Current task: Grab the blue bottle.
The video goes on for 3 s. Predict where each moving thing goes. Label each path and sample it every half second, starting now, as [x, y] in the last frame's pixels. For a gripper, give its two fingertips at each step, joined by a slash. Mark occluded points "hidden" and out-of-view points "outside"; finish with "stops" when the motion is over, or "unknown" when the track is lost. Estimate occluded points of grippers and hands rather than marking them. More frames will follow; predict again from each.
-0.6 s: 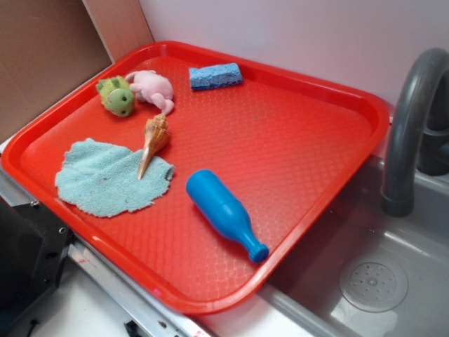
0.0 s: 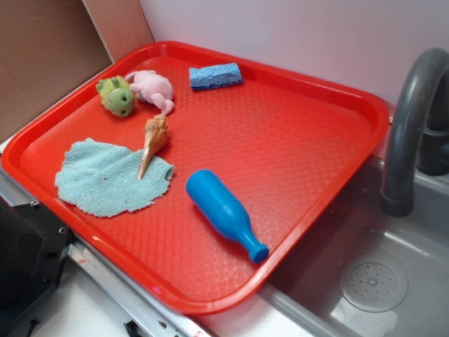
blue bottle: [224, 213] [224, 213] [224, 213] [224, 213] [224, 213] [235, 210] [236, 210]
robot's right gripper: outside [38, 6]/[27, 47] [137, 28]/[92, 73] [202, 102]/[142, 141] [244, 181]/[190, 212] [256, 199]/[213, 222] [237, 175]/[200, 201]

